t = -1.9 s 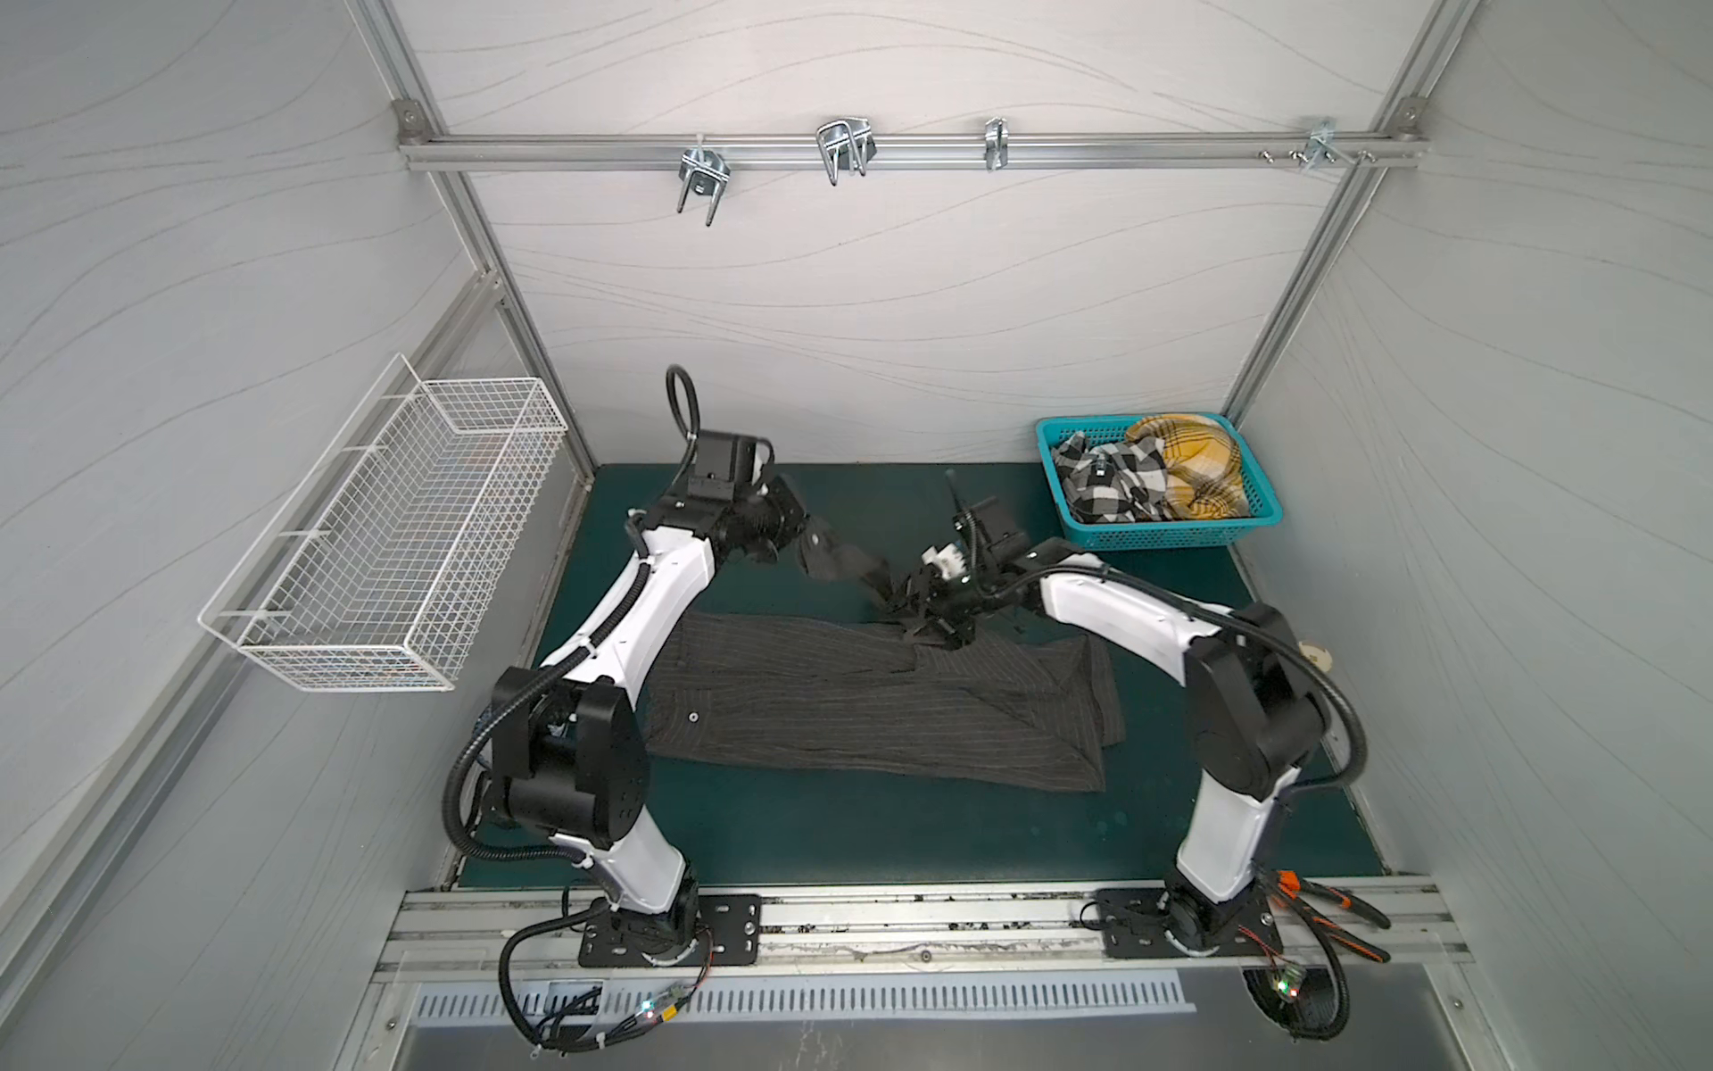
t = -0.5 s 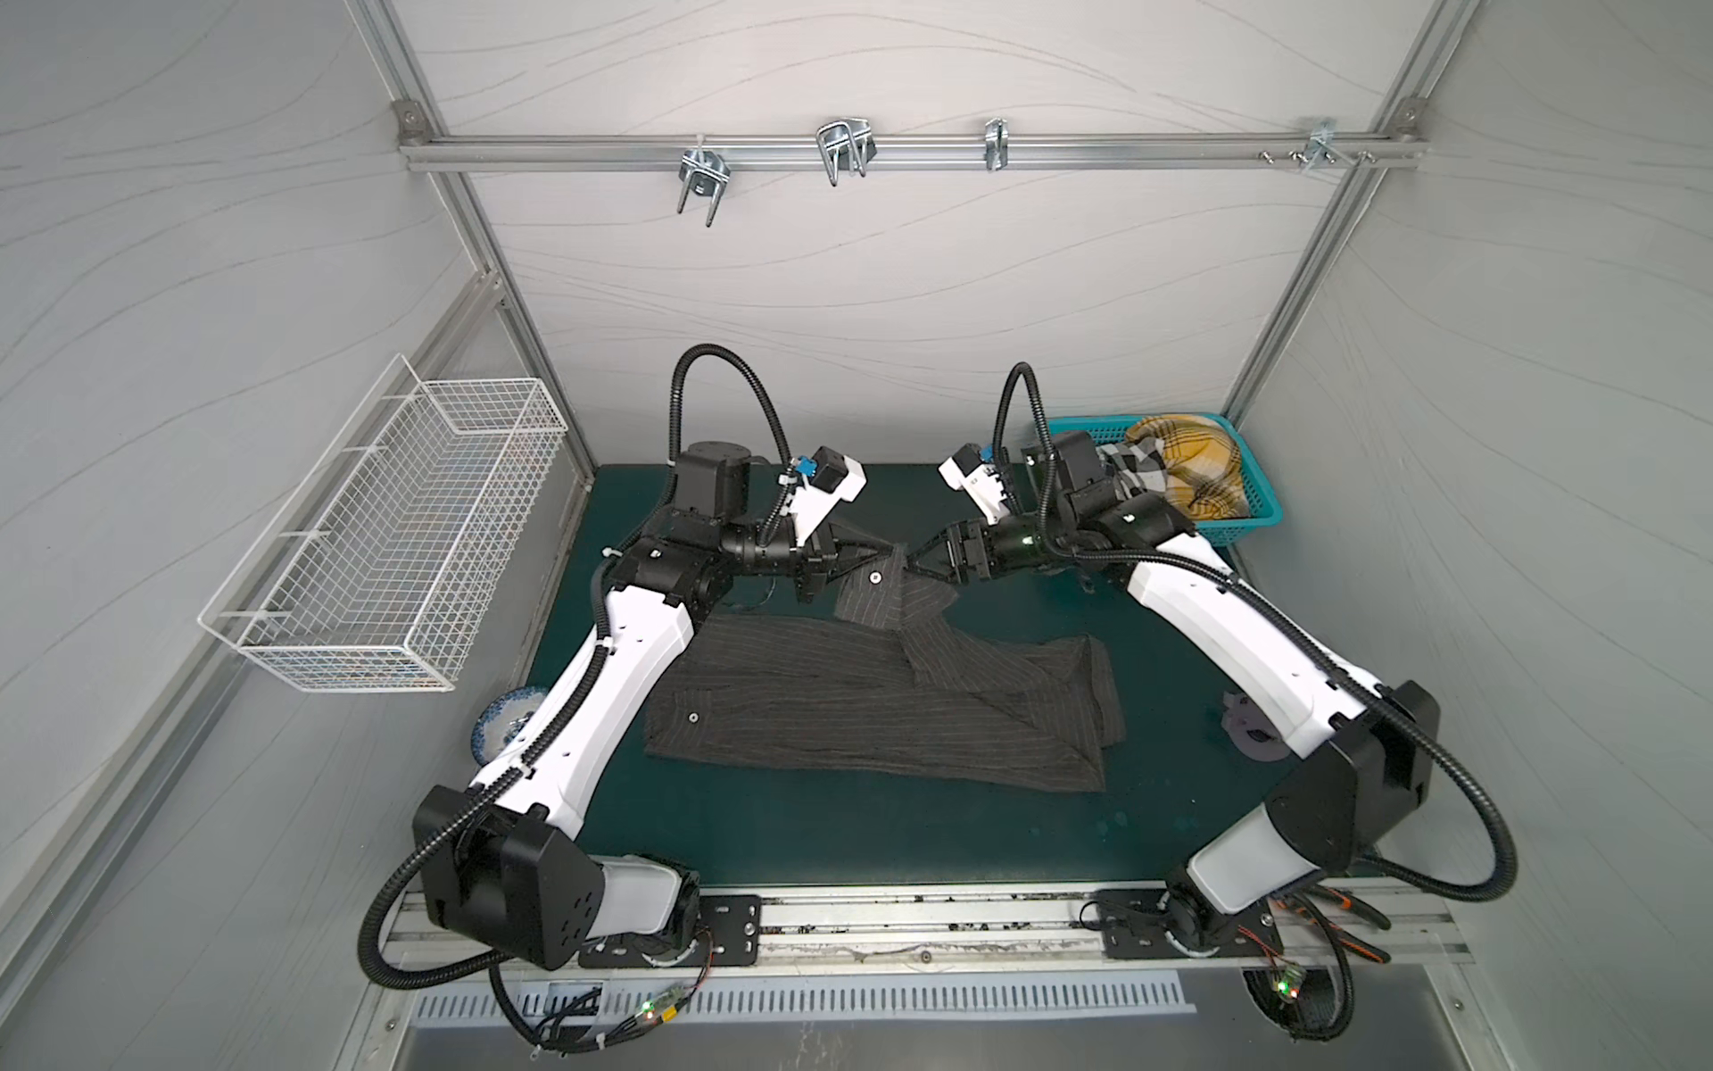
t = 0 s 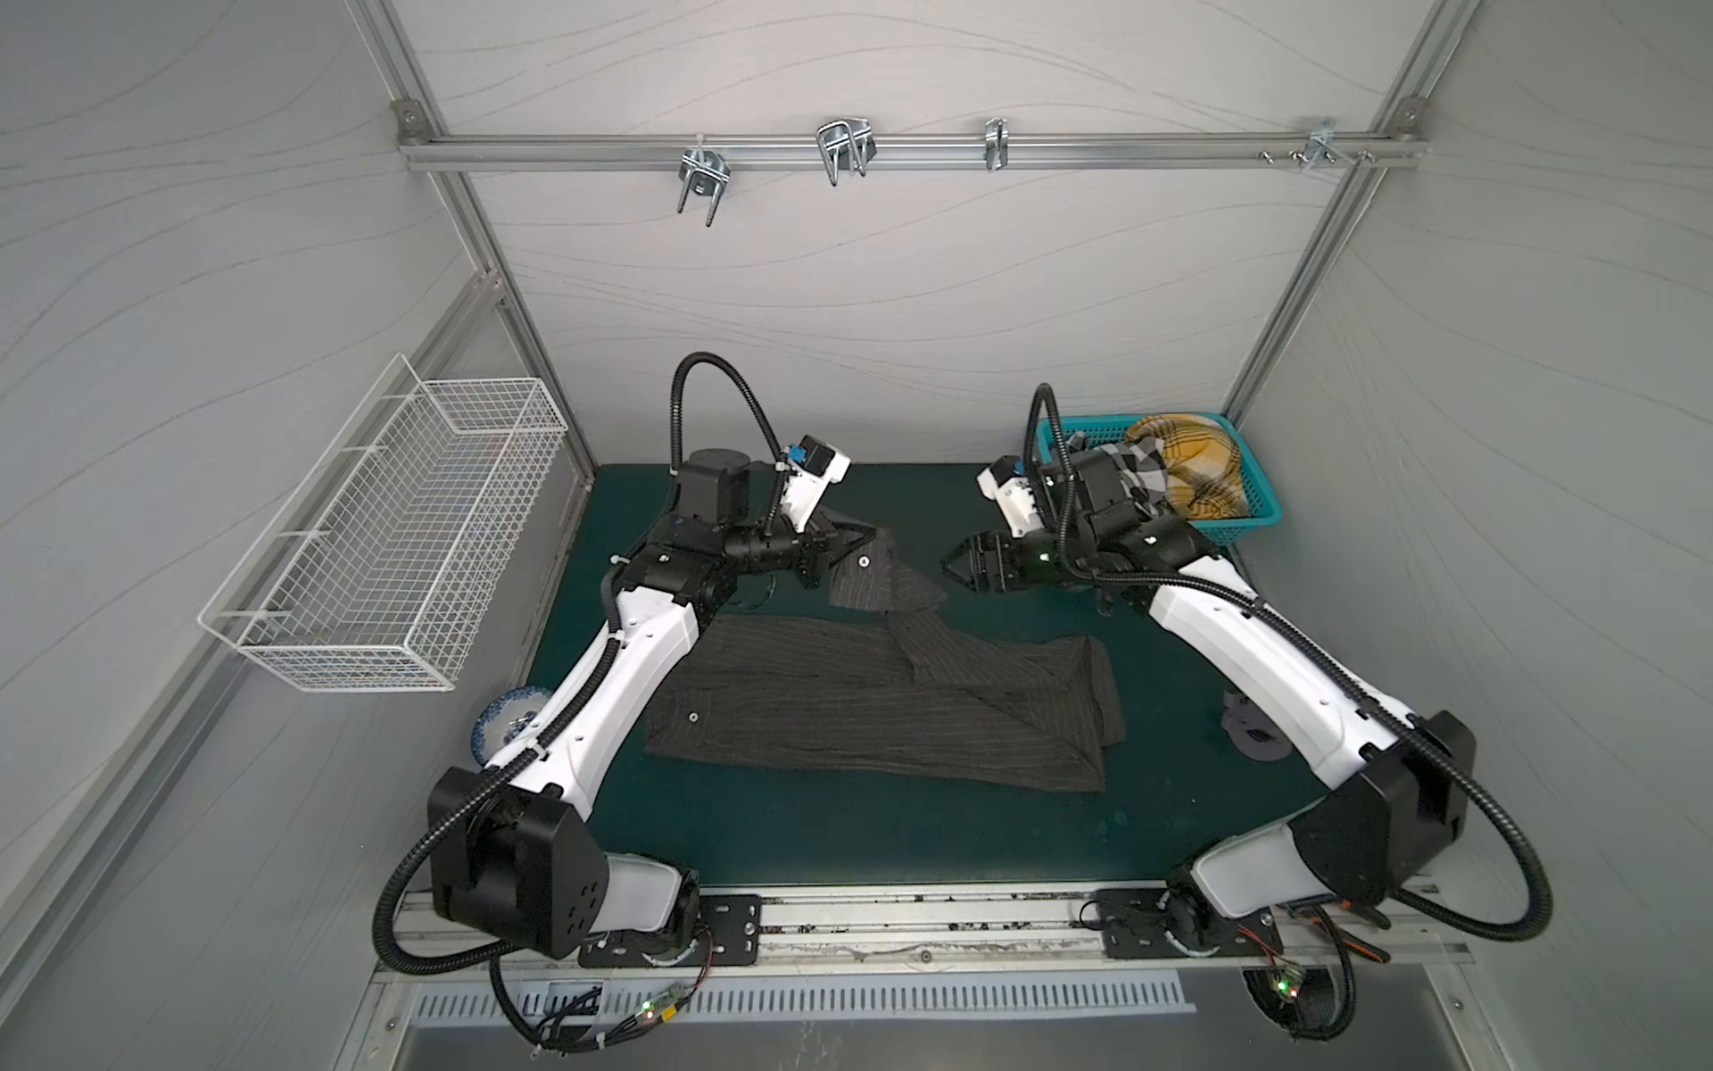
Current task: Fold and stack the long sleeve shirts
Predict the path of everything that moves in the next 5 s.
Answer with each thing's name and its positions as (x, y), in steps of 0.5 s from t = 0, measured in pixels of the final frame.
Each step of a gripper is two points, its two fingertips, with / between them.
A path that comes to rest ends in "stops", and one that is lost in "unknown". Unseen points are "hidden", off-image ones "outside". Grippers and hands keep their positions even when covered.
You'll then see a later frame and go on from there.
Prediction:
dark grey pinstriped shirt: (886, 688) (883, 691) (883, 696) (883, 696) (883, 698) (883, 700) (883, 702) (883, 702) (883, 702) (870, 680) (853, 653)
left gripper: (875, 530)/(867, 541) (811, 568)/(806, 581) (725, 613)/(717, 629) (733, 619)/(720, 643) (726, 614)/(709, 641) (719, 610)/(697, 638) (716, 605)/(693, 634) (720, 598)/(698, 627) (724, 590)/(703, 620) (749, 621)/(723, 652) (778, 661)/(746, 693)
right gripper: (942, 560)/(958, 581) (1014, 637)/(1044, 659) (1022, 653)/(1052, 672) (1012, 653)/(1044, 669) (1020, 666)/(1047, 680) (1028, 678)/(1050, 690) (1031, 684)/(1051, 695) (1027, 681)/(1049, 693) (1023, 678)/(1047, 691) (1007, 668)/(1033, 682) (988, 657)/(1016, 671)

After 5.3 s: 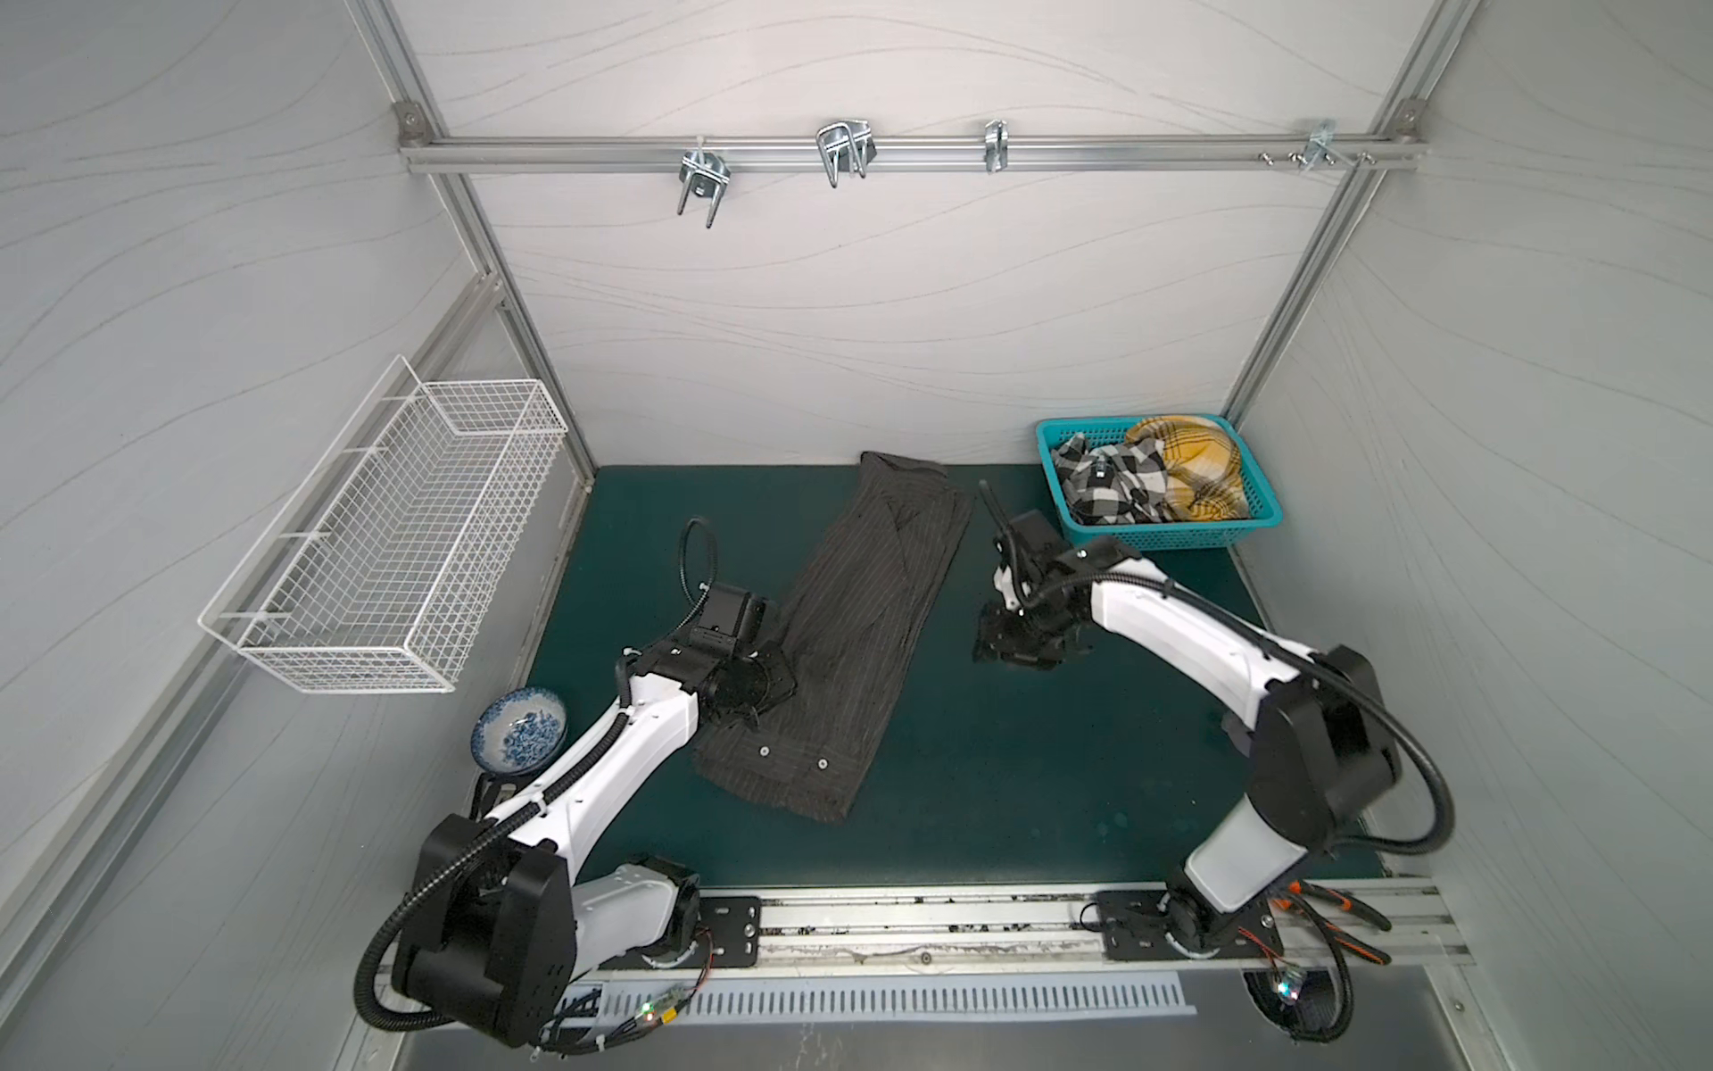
dark grey pinstriped shirt: (843, 637) (883, 631) (923, 624) stops
left gripper: (795, 685)/(760, 718) (835, 689)/(807, 716) (875, 693)/(854, 715) (889, 714)/(855, 735) (899, 730)/(859, 750) (902, 738)/(862, 754) (896, 742)/(857, 757) (888, 748)/(853, 760) (883, 761)/(848, 771) (880, 761)/(847, 771) (864, 751)/(841, 770)
right gripper: (977, 651)/(1006, 664) (972, 641)/(1000, 652) (966, 632)/(993, 640) (955, 695)/(981, 700) (947, 735)/(974, 738) (949, 736)/(976, 739) (947, 740)/(974, 742) (941, 746)/(968, 750) (937, 757)/(964, 763) (943, 763)/(970, 770) (975, 750)/(1003, 764)

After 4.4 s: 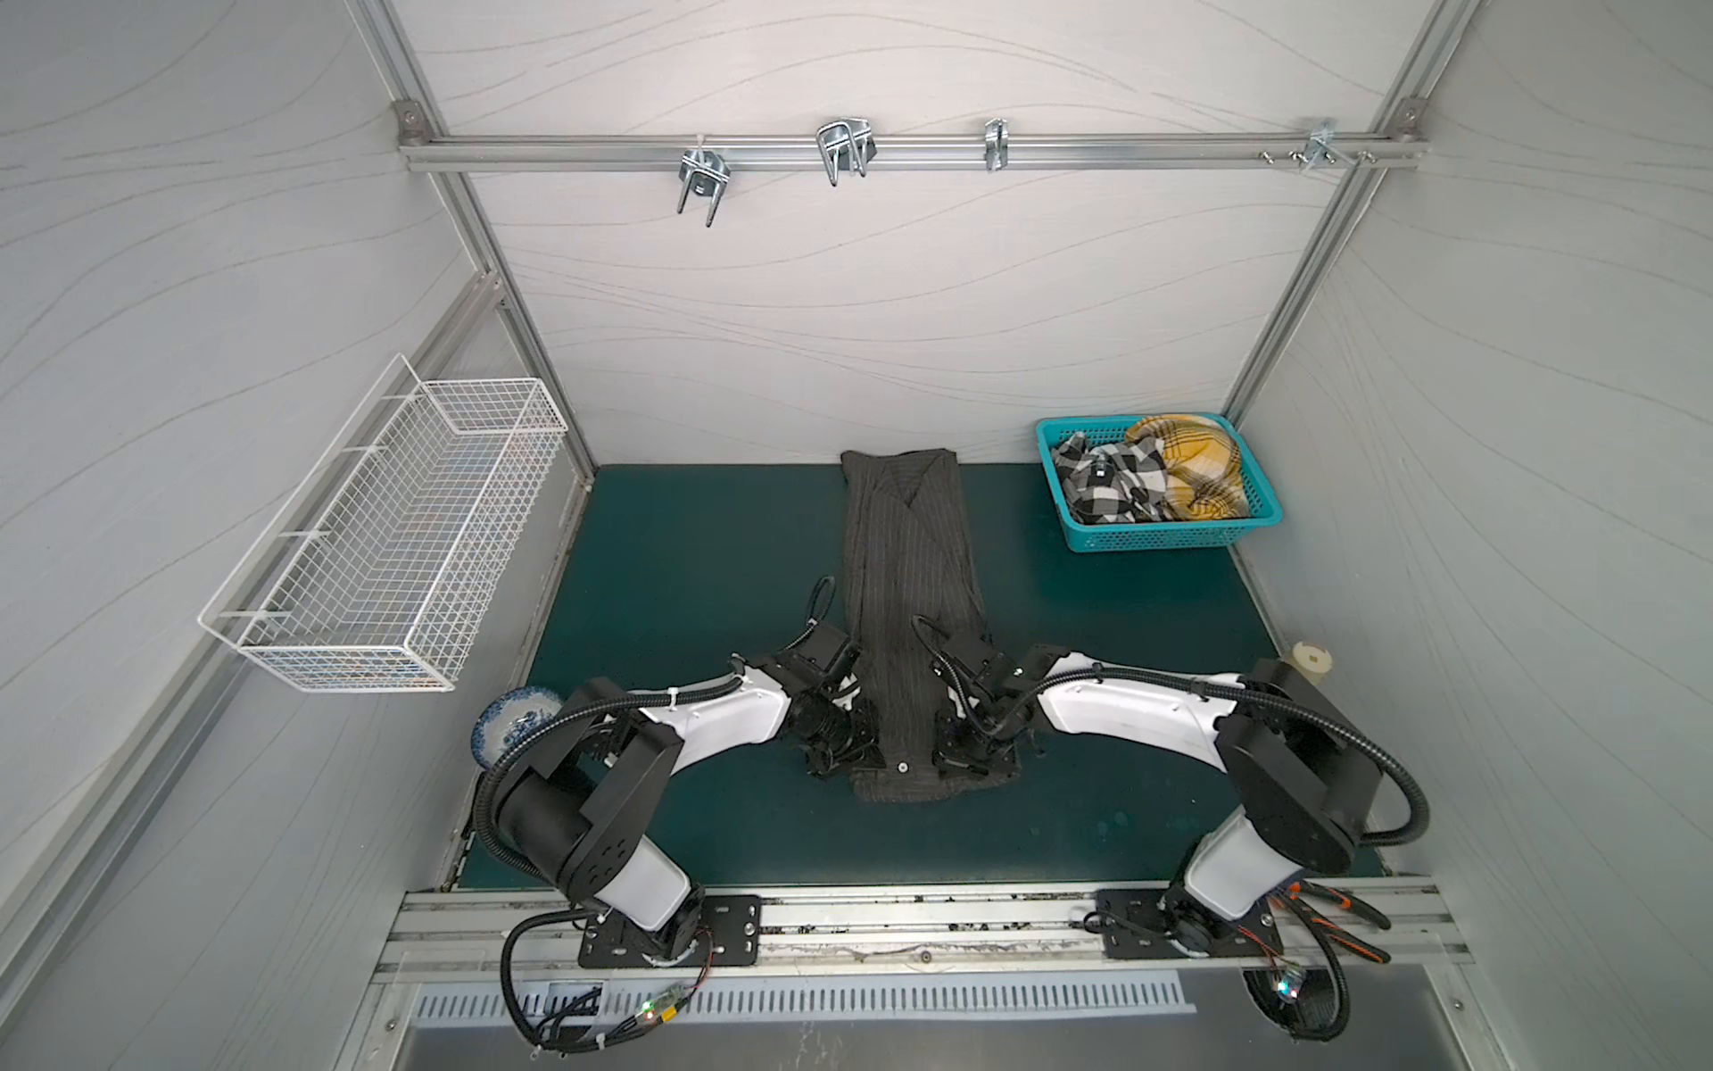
dark grey pinstriped shirt: (921, 629) (921, 629) (921, 629) (921, 629) (921, 631) (923, 656) (929, 699) (926, 605) (907, 557) (904, 557) (899, 600)
left gripper: (883, 763)/(848, 771) (867, 753)/(842, 770) (852, 744)/(836, 769) (862, 752)/(846, 771) (869, 764)/(857, 771) (866, 796)/(857, 803) (862, 843)/(854, 851) (862, 656)/(854, 667) (851, 535)/(843, 546) (853, 566)/(834, 581) (854, 648)/(830, 661)
right gripper: (937, 766)/(964, 771) (968, 752)/(996, 765) (1000, 739)/(1029, 759) (1002, 747)/(1023, 760) (1003, 754)/(1018, 760) (1013, 780)/(1025, 787) (1028, 835)/(1038, 843) (1004, 661)/(1014, 669) (974, 511)/(996, 544) (942, 578)/(973, 595) (930, 653)/(964, 661)

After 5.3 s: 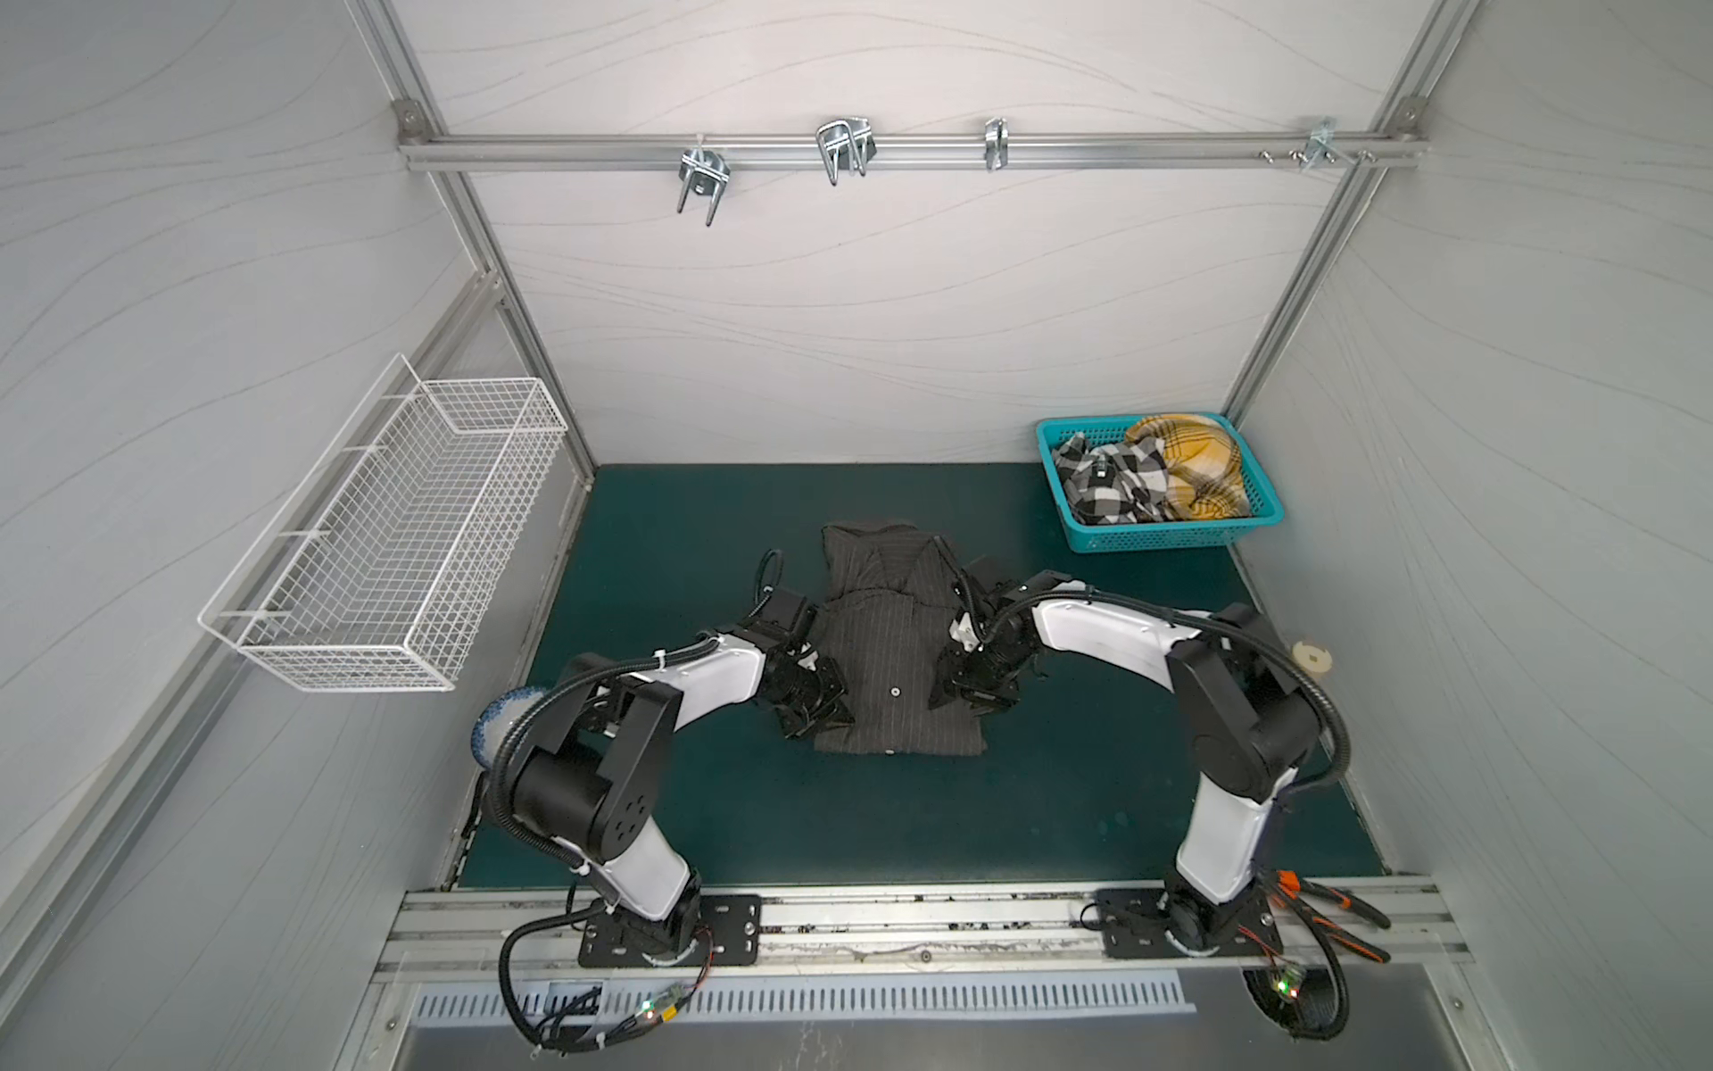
dark grey pinstriped shirt: (897, 643) (894, 661) (894, 664) (889, 667) stops
left gripper: (854, 718)/(830, 728) (840, 621)/(814, 637) (840, 643)/(816, 651) (834, 646)/(813, 655) (828, 646)/(806, 660) (818, 644)/(794, 666) (809, 654)/(784, 684) (816, 750)/(787, 785) (814, 755)/(793, 783) (816, 761)/(800, 780) (822, 774)/(809, 785)
right gripper: (931, 702)/(964, 707) (950, 648)/(985, 661) (950, 645)/(977, 651) (928, 645)/(958, 651) (919, 641)/(951, 650) (922, 627)/(959, 642) (943, 617)/(986, 635) (964, 750)/(996, 758) (950, 752)/(980, 760) (947, 756)/(972, 763) (956, 768)/(974, 773)

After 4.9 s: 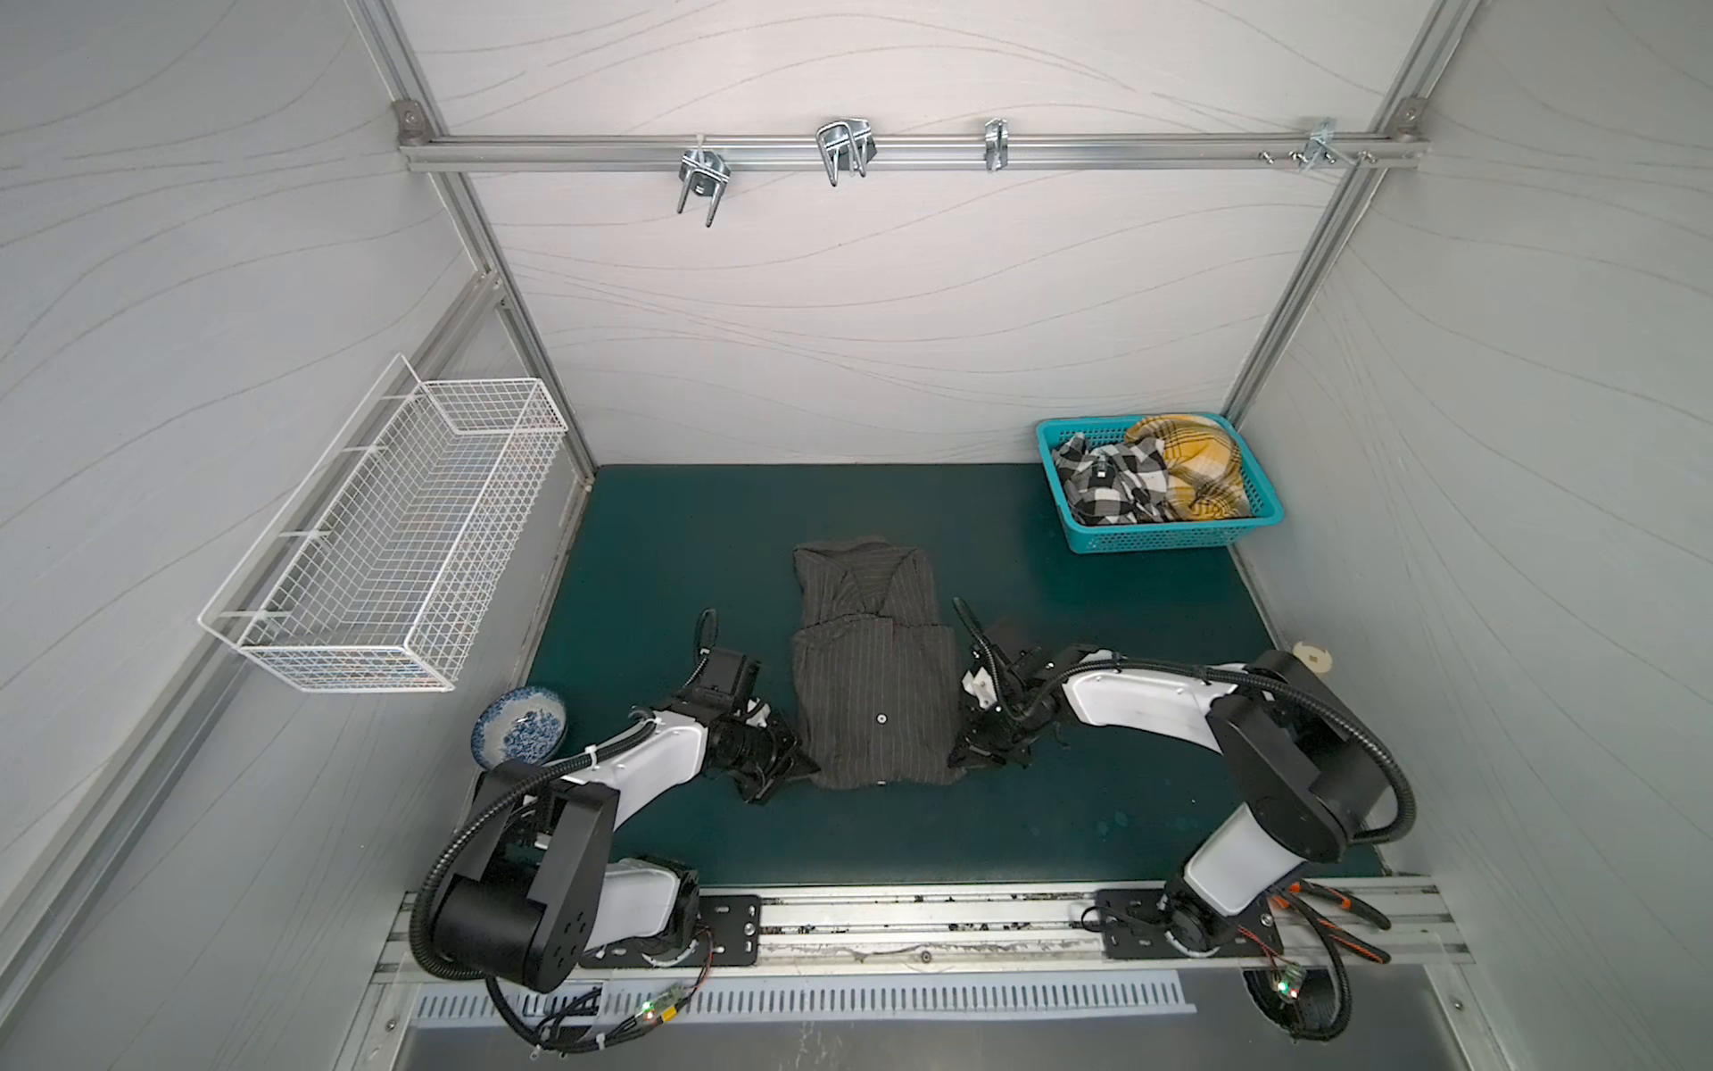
dark grey pinstriped shirt: (875, 667) (899, 702) (913, 723) (914, 725) (916, 718) (917, 656) (907, 594) (905, 592) (902, 599) (904, 644) (905, 653)
left gripper: (819, 766)/(806, 776) (834, 806)/(821, 817) (843, 830)/(830, 841) (841, 830)/(830, 841) (842, 809)/(831, 818) (850, 654)/(840, 666) (851, 510)/(820, 544) (870, 544)/(850, 571) (866, 598)/(845, 615) (856, 620)/(841, 643) (852, 637)/(847, 665)
right gripper: (950, 760)/(969, 766) (980, 797)/(996, 804) (998, 820)/(1012, 828) (998, 821)/(1012, 829) (997, 801)/(1010, 809) (985, 642)/(1000, 652) (965, 523)/(1000, 562) (954, 568)/(991, 596) (941, 618)/(978, 632) (962, 639)/(990, 654) (975, 668)/(995, 678)

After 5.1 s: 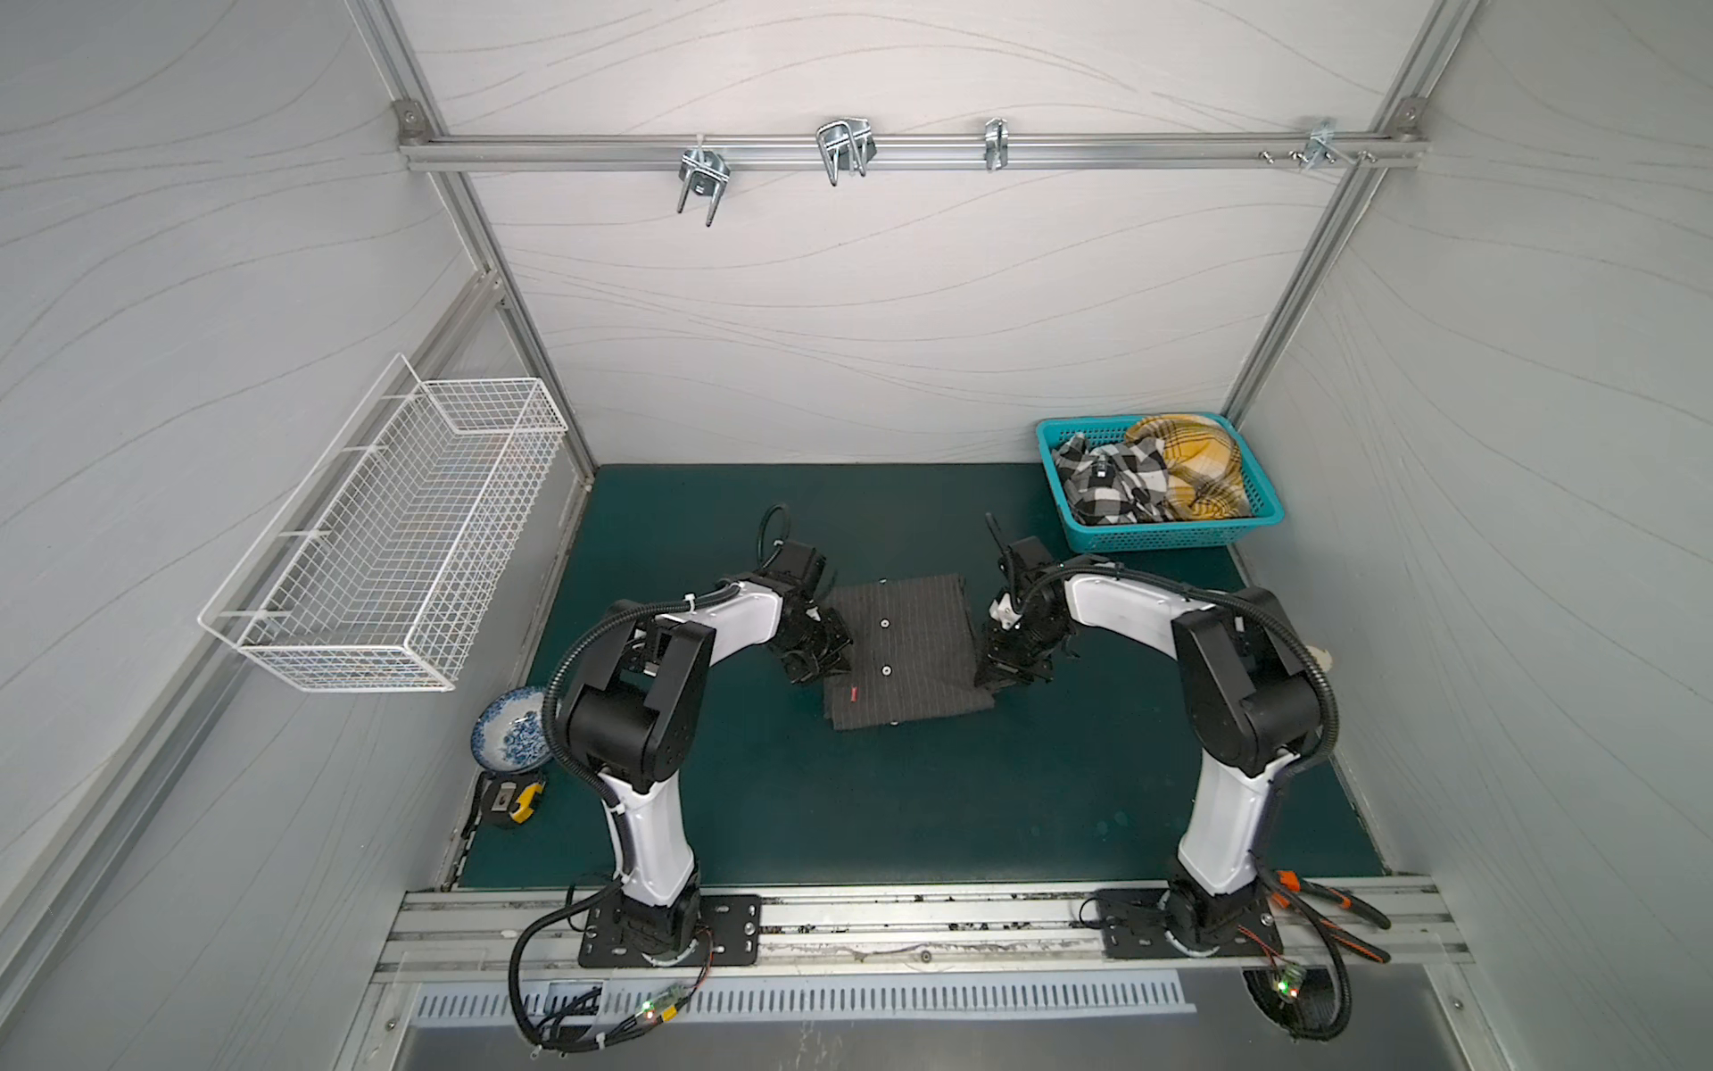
left gripper: (851, 640)/(848, 669) (854, 619)/(843, 640) (894, 643)/(883, 672) (894, 646)/(883, 672) (893, 648)/(883, 672) (891, 648)/(883, 672) (876, 651)/(873, 675) (861, 654)/(862, 678) (848, 659)/(854, 680) stops
right gripper: (977, 675)/(996, 683) (974, 632)/(1006, 645) (958, 656)/(993, 677) (931, 661)/(970, 687) (918, 660)/(957, 690) (923, 651)/(961, 680) (913, 651)/(956, 680) (902, 651)/(951, 680) (905, 655)/(951, 683) (918, 673)/(956, 690) (931, 691)/(961, 696)

